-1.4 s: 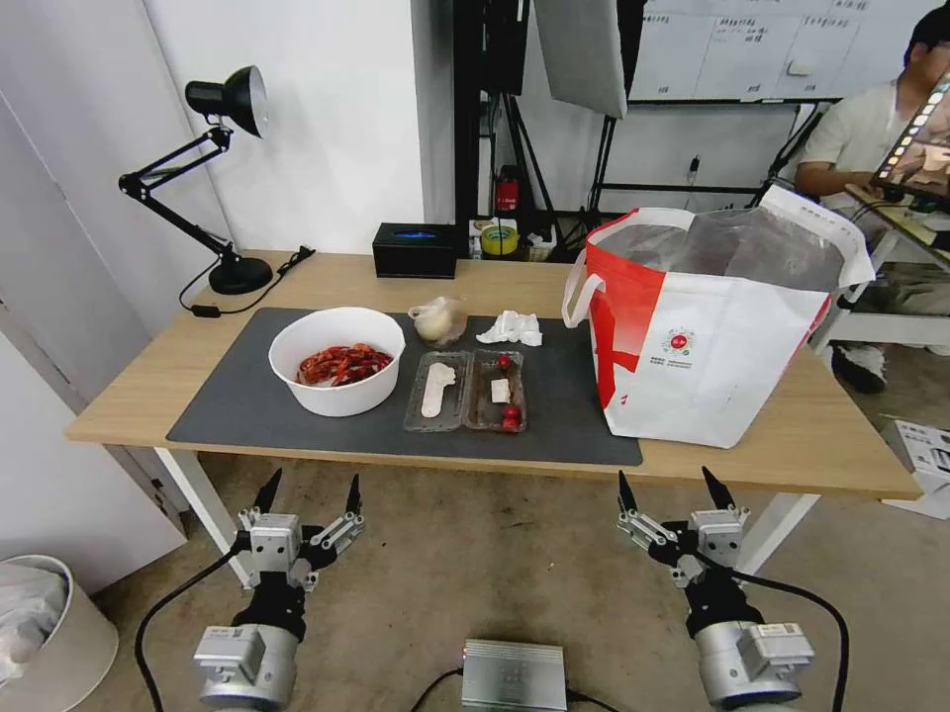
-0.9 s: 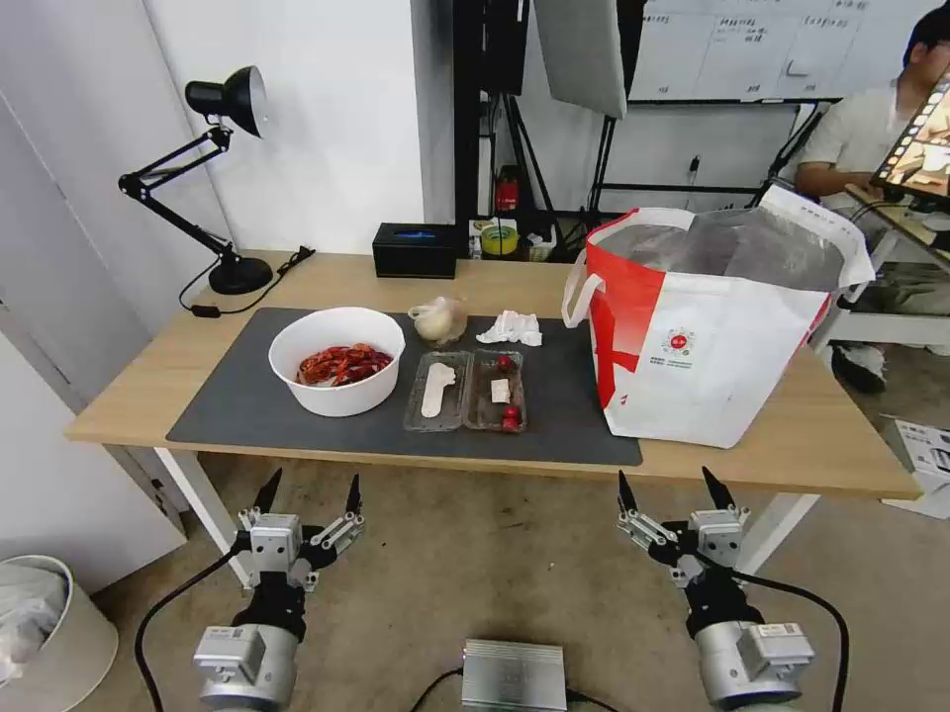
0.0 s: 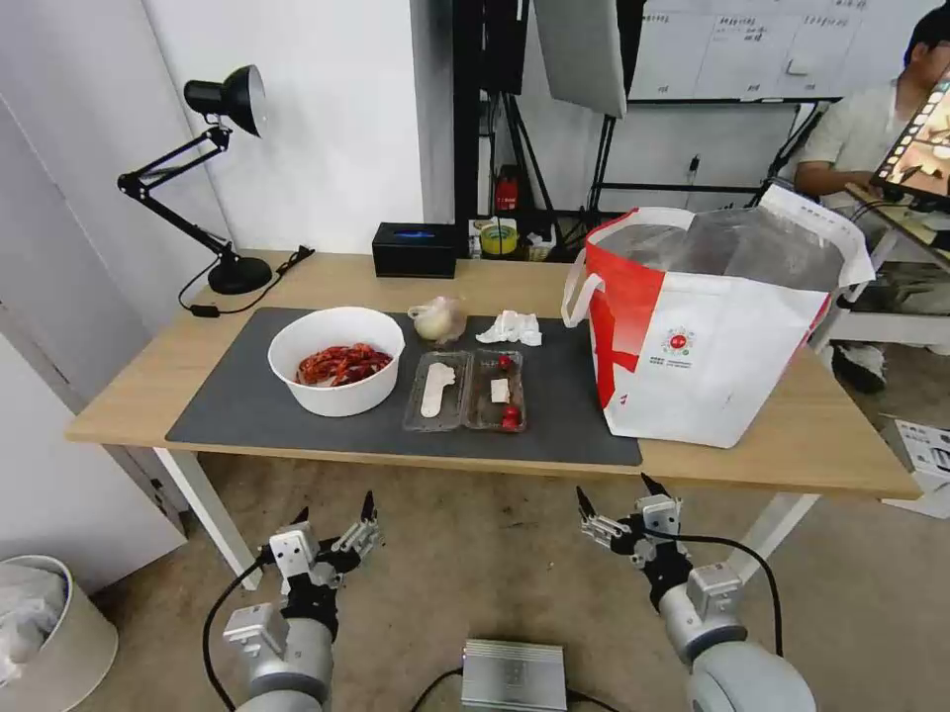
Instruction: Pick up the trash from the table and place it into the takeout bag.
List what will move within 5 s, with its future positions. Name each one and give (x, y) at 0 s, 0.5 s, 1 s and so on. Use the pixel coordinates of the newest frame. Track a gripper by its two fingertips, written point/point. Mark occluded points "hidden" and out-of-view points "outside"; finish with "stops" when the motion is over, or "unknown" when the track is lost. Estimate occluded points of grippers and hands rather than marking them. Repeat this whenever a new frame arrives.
robot's left gripper: (305, 512)/(371, 494) (327, 505)/(384, 479) (380, 477)/(404, 434) (413, 457)/(435, 413) (440, 457)/(463, 414) (447, 445)/(471, 402) (447, 441)/(471, 398) (442, 436)/(467, 392) (436, 436)/(460, 391) (440, 431)/(464, 386) (440, 428)/(462, 382)
robot's right gripper: (644, 478)/(579, 491) (638, 453)/(572, 467) (626, 451)/(562, 467) (630, 451)/(565, 467) (636, 450)/(571, 466) (641, 448)/(576, 463) (643, 449)/(577, 464) (643, 451)/(578, 465) (637, 454)/(573, 469) stops

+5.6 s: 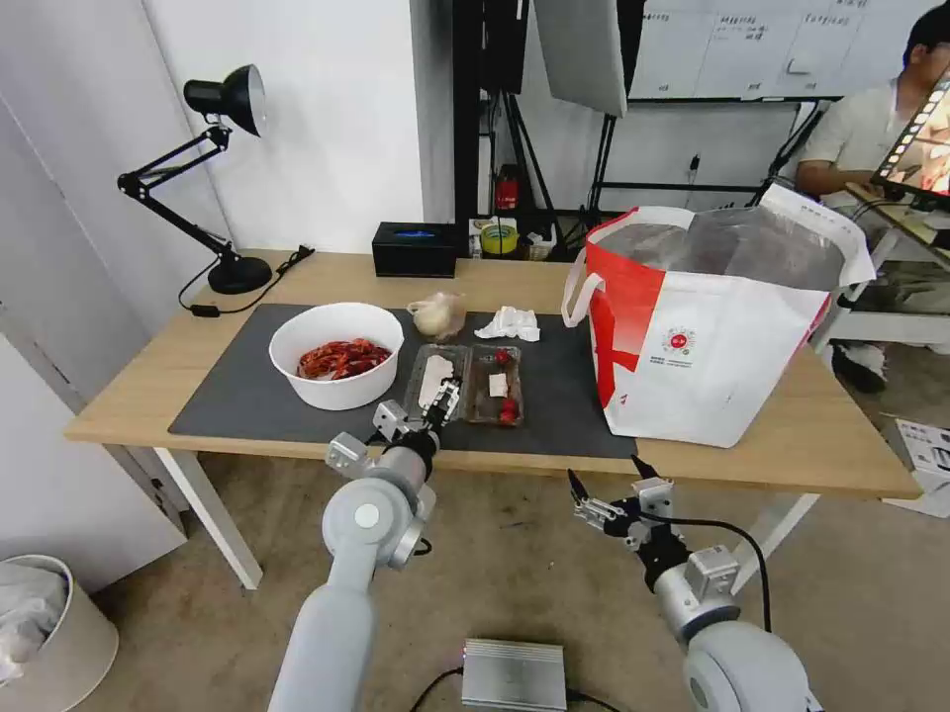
clear plastic clamshell box: (465, 384) (471, 379) (478, 374) (484, 375) (489, 378) stops
robot's left gripper: (438, 423)/(460, 377) (442, 414)/(464, 368) (443, 400)/(466, 355) (457, 392)/(482, 348) (480, 391)/(511, 350) (457, 375)/(490, 373) (477, 367)/(481, 368) (491, 377)/(491, 377) (491, 382)/(491, 382) (495, 392)/(496, 392) (508, 392)/(508, 393)
robot's right gripper: (634, 460)/(571, 474) (632, 461)/(569, 475) (630, 462)/(567, 476) (635, 461)/(571, 475) (644, 460)/(580, 474) (646, 459)/(581, 472) (641, 461)/(577, 473) (646, 459)/(582, 468) (648, 455)/(585, 462) (647, 449)/(588, 449) (641, 422)/(598, 402)

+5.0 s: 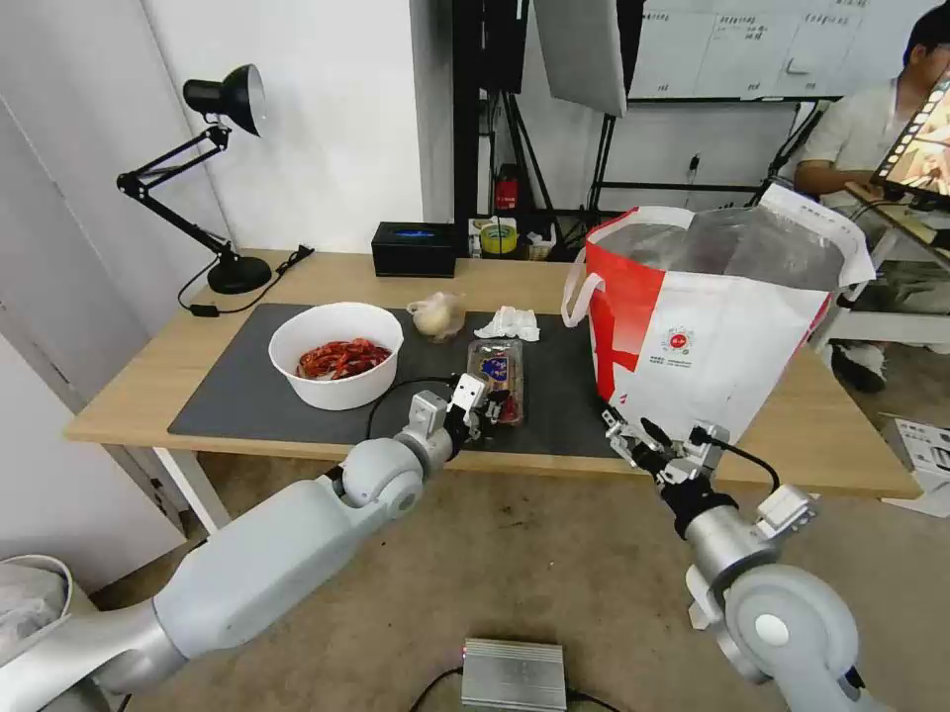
robot's left gripper: (508, 392)/(508, 393) (498, 389)/(498, 389) (491, 384)/(491, 384) stops
robot's right gripper: (641, 422)/(598, 402) (621, 403)/(591, 372) (592, 389)/(567, 351) (572, 383)/(545, 346) (551, 387)/(521, 352) (536, 383)/(502, 349) (523, 375)/(488, 341) (522, 377)/(487, 344) (515, 382)/(480, 348) (509, 380)/(475, 347) (505, 380)/(473, 350)

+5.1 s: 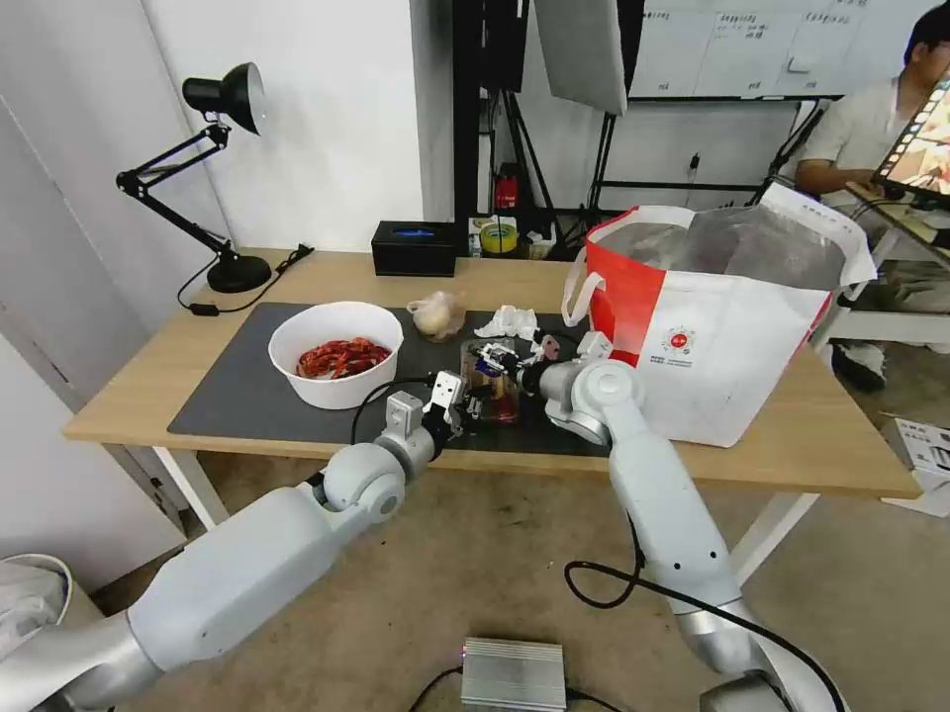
clear plastic clamshell box: (488, 381) (482, 381) (482, 382) (481, 383) (484, 359) (506, 288) (553, 199) (602, 202) (651, 205) (682, 215) (681, 234)
robot's left gripper: (490, 386)/(490, 386) (492, 386)/(492, 386) (487, 386)/(488, 386) (446, 377)/(447, 377) (408, 407)/(415, 409) (367, 433)/(407, 443) (342, 443)/(402, 455) (334, 441)/(396, 453) (340, 444)/(401, 456) stops
robot's right gripper: (503, 379)/(475, 353) (495, 377)/(486, 369) (492, 373)/(492, 373) (491, 371)/(491, 371) (493, 348)/(492, 348) (514, 268)/(514, 268) (580, 165)/(580, 165) (656, 145)/(656, 145) (697, 169)/(697, 169) (704, 193)/(704, 193) (701, 220)/(700, 220)

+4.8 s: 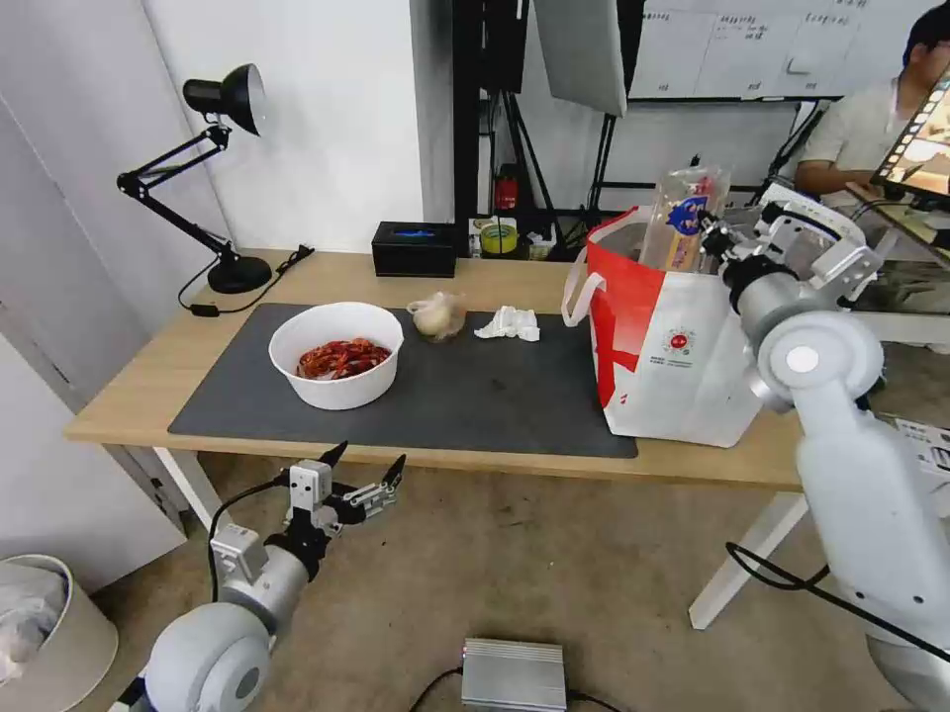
robot's left gripper: (344, 445)/(404, 458) (343, 444)/(404, 456) (342, 443)/(403, 455) (336, 439)/(397, 450) (318, 429)/(381, 442) (328, 432)/(390, 446) (327, 428)/(389, 444) (330, 430)/(393, 447) (333, 436)/(395, 453) (334, 438)/(397, 456) (353, 443)/(414, 463)
robot's right gripper: (702, 215)/(702, 215) (704, 220)/(698, 216) (707, 230)/(678, 209) (682, 199)/(640, 169) (595, 274)/(544, 288) (588, 330)/(537, 350) (598, 381)/(544, 405) (614, 396)/(554, 418) (627, 413)/(564, 431) (625, 422)/(562, 440) (606, 400)/(548, 413)

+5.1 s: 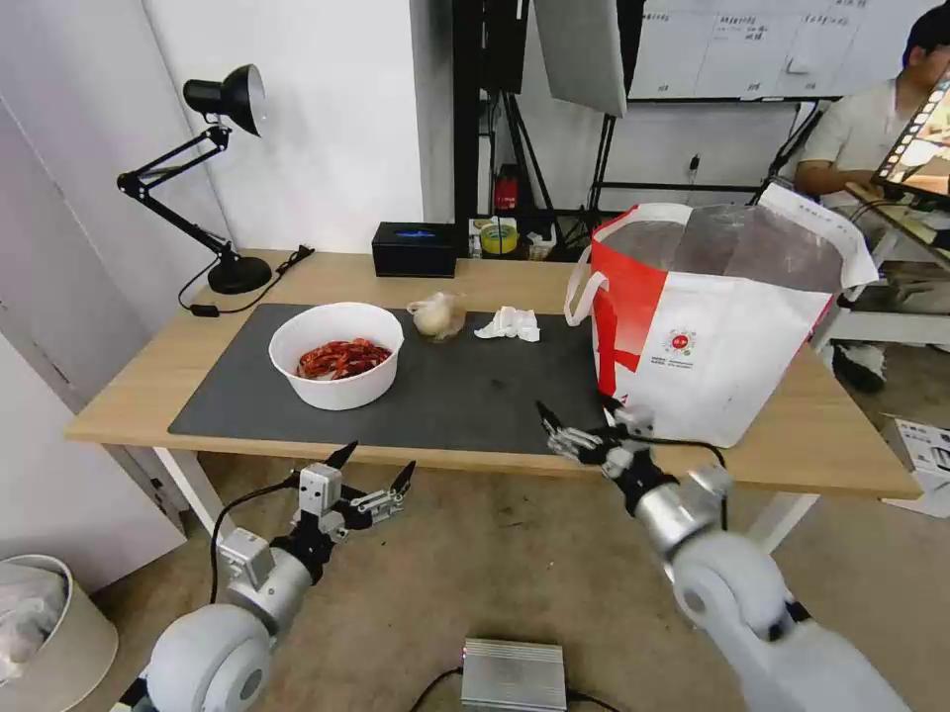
robot's left gripper: (353, 445)/(414, 464) (338, 443)/(400, 461) (324, 441)/(386, 458) (323, 439)/(385, 454) (320, 435)/(382, 450) (327, 426)/(391, 443) stops
robot's right gripper: (597, 395)/(540, 407) (570, 351)/(515, 361) (540, 315)/(486, 324) (536, 306)/(484, 312) (535, 299)/(485, 302) (534, 311)/(486, 313) (527, 316)/(481, 323) (527, 317)/(481, 325) (525, 320)/(479, 327) (530, 322)/(484, 329) (533, 325)/(487, 331)

